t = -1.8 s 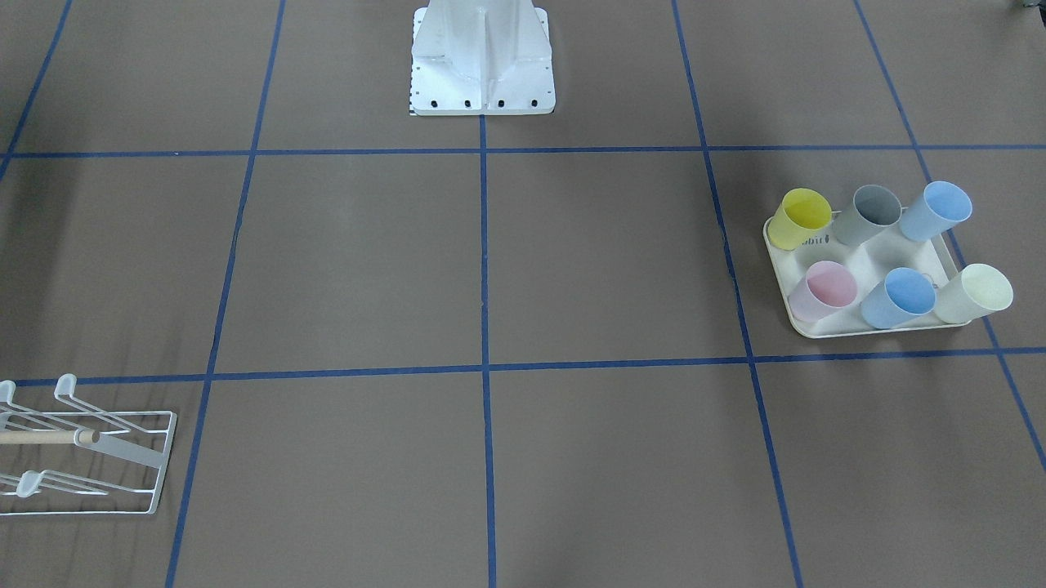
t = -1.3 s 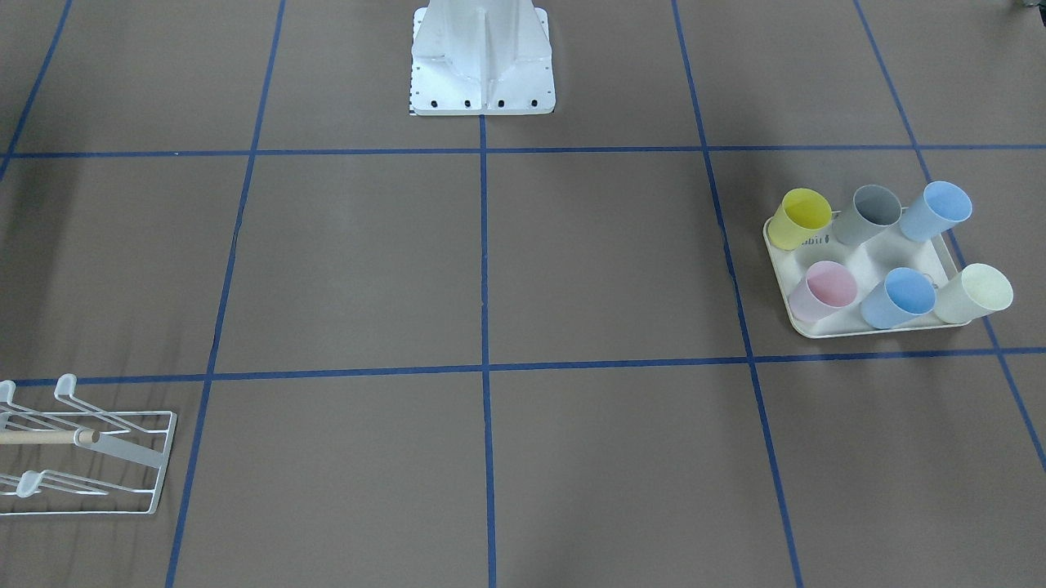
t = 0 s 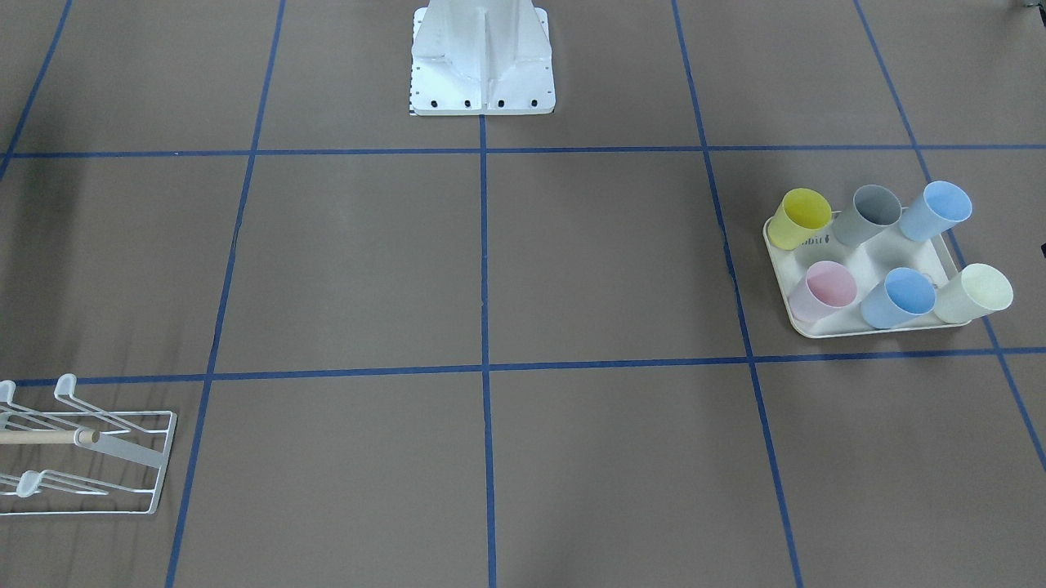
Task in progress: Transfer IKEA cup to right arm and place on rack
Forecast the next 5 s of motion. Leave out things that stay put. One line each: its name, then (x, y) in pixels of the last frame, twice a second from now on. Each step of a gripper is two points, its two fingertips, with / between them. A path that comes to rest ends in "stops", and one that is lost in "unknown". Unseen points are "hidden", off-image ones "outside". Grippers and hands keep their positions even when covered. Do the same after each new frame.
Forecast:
white cup: (974, 294) (974, 294) (974, 294) (974, 294) (974, 294) (974, 294) (974, 294) (979, 293) (998, 290) (1016, 287) (980, 305)
robot's left gripper: outside outside outside/(1042, 279) outside/(1031, 287) (1040, 299)/(984, 288) (1034, 295)/(980, 285) (1026, 291)/(982, 283) (1017, 291)/(986, 285) (1003, 290)/(995, 288) (1021, 282)/(1020, 281) outside

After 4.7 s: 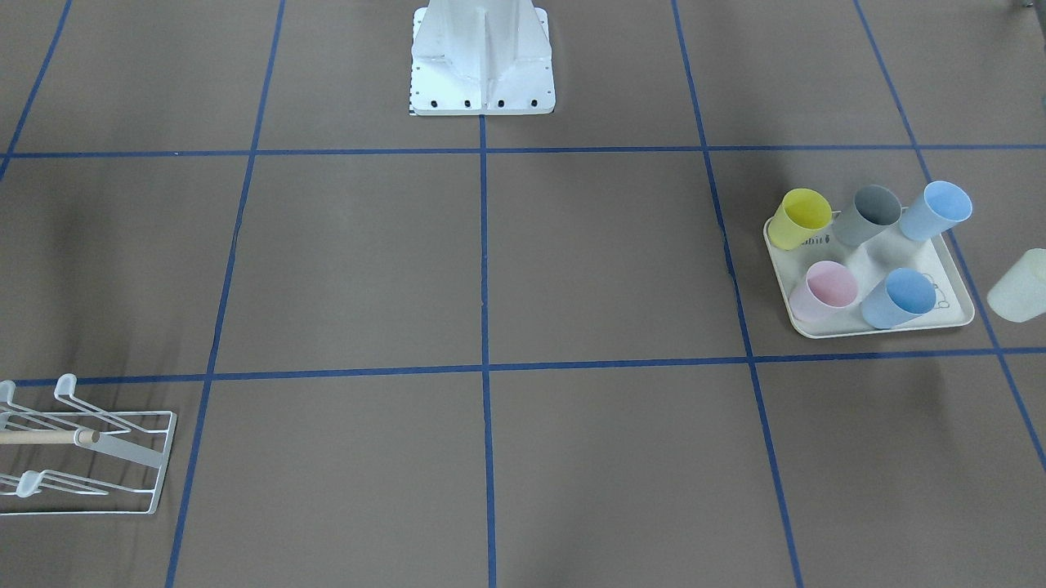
white cup: (1023, 286) (955, 317) (887, 347) (815, 373) (695, 339) (578, 306) (559, 317) (549, 323) (540, 302) (526, 285) (504, 273)
robot's left gripper: outside outside outside (845, 358)/(845, 358) (646, 313)/(646, 313) (585, 290)/(585, 290) (558, 297)/(559, 298) (552, 307)/(553, 307) (539, 283)/(540, 284) (517, 263)/(518, 263) (497, 252)/(497, 252)
robot's right gripper: outside outside outside (13, 277)/outside (154, 314)/(95, 320) (311, 297)/(279, 307) (417, 250)/(392, 269) (429, 246)/(405, 263) (446, 246)/(421, 262) (461, 254)/(439, 269) (463, 260)/(442, 273)

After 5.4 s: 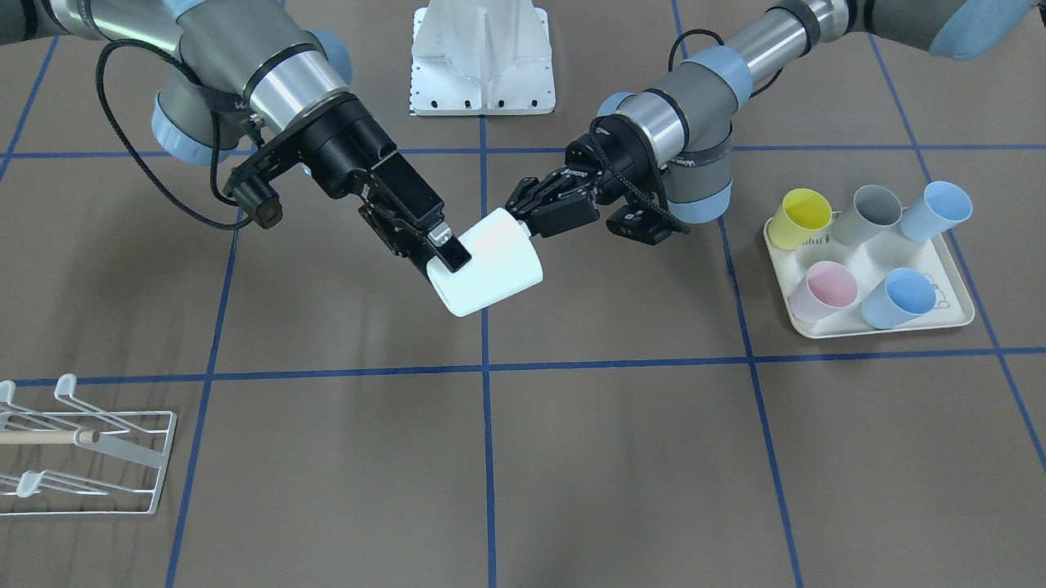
white cup: (485, 263) (476, 260) (440, 278) (399, 299) (366, 317) hidden hidden hidden hidden hidden hidden
robot's left gripper: (487, 247)/(488, 247) (479, 244)/(480, 244) (476, 243)/(477, 243) (476, 244)/(500, 255) (484, 241)/(518, 250) (524, 271)/(540, 263) (612, 314)/(609, 298) (674, 332)/(665, 318) (682, 333)/(673, 320) stops
robot's right gripper: (464, 263)/(443, 276) (474, 266)/(451, 278) (478, 271)/(456, 282) (468, 287)/(452, 294) (343, 352)/(335, 354) (113, 440)/(94, 434) outside outside outside outside outside

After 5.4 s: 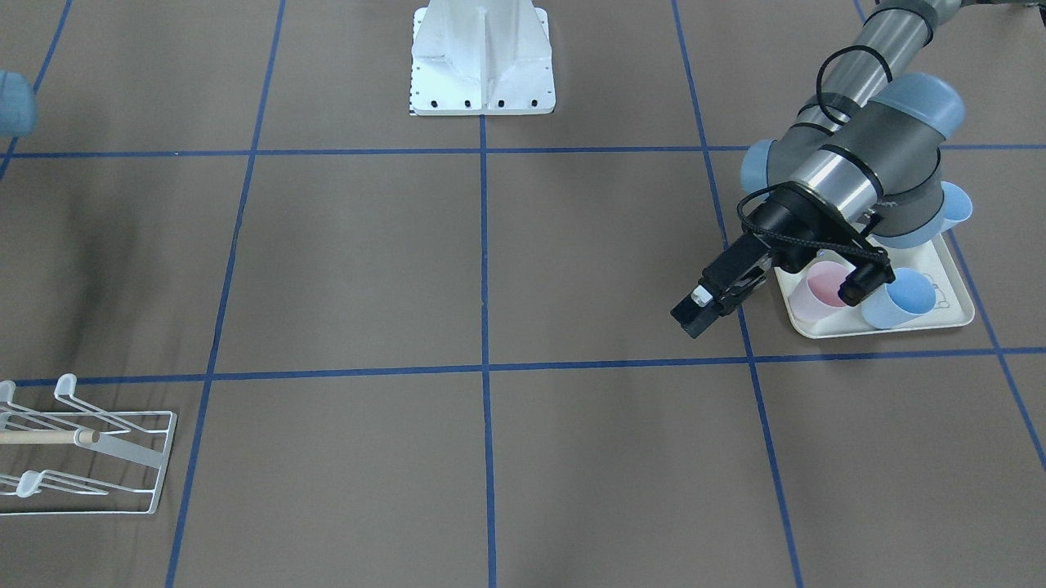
robot's left gripper: (686, 333)/(676, 321) (689, 333)/(680, 322) (689, 333)/(680, 322) (688, 333)/(679, 322) (688, 334)/(679, 323) (689, 334)/(680, 323) (689, 334)/(680, 323) (689, 334)/(680, 323) (689, 334)/(681, 324) (689, 334)/(680, 323) (737, 330)/(728, 317)

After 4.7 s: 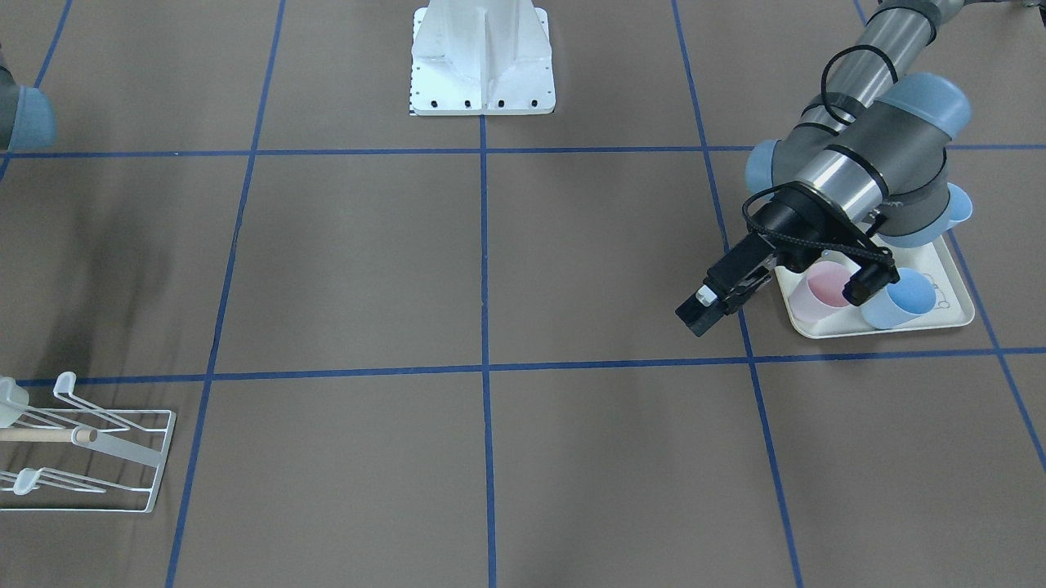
robot's left gripper: (691, 332)/(682, 321) (793, 326)/(783, 309) (959, 306)/(933, 278) (1021, 303)/(976, 278) outside/(1001, 301) (1013, 300)/(946, 290) (988, 304)/(925, 293) (962, 303)/(902, 292) (943, 306)/(908, 299) (927, 308)/(918, 306) (927, 304)/(925, 304)
robot's right gripper: outside outside outside (71, 266)/(39, 279) (144, 256)/(118, 270) (186, 253)/(161, 267) (211, 252)/(186, 266) stops

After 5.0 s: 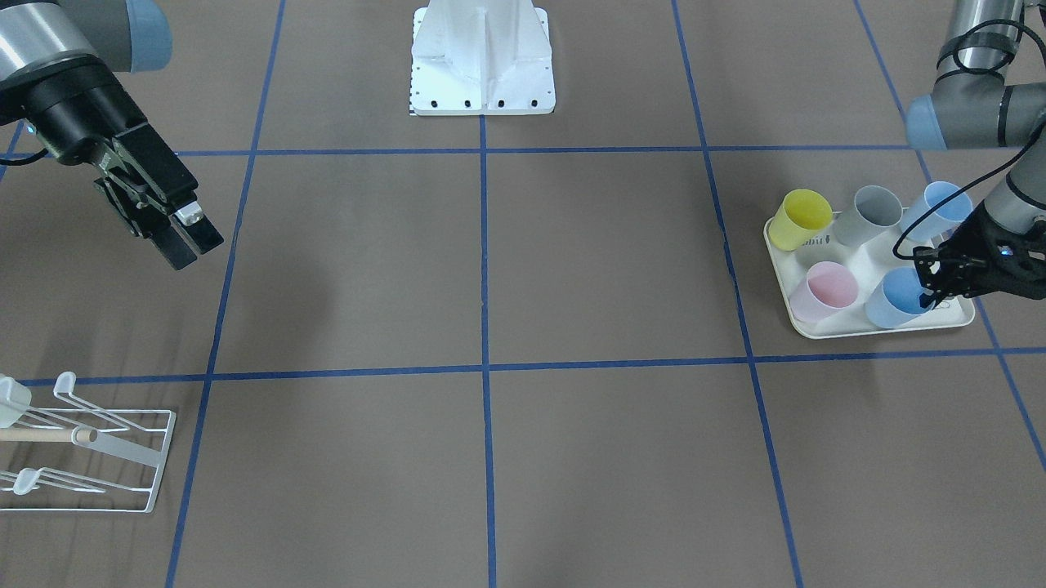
blue cup: (899, 299) (948, 315) (960, 326) (854, 323) (748, 320) (636, 285) (557, 261) (520, 256) (486, 251) (476, 243) (465, 235)
robot's left gripper: (926, 304)/(924, 304) (986, 305)/(984, 305) (1019, 338)/(1017, 338) (957, 363)/(956, 363) (776, 322)/(776, 322) (620, 277)/(620, 277) (538, 249)/(538, 249) (520, 252)/(521, 252) (489, 246)/(490, 246) (475, 238)/(476, 238) (470, 232)/(471, 232)
robot's right gripper: (218, 249)/(192, 264) (218, 248)/(192, 264) (220, 247)/(194, 263) (220, 242)/(195, 259) (220, 234)/(199, 253) (241, 212)/(228, 236) (322, 177)/(316, 209) (402, 162)/(393, 197) (430, 174)/(418, 207) (435, 181)/(422, 213) (429, 191)/(417, 222)

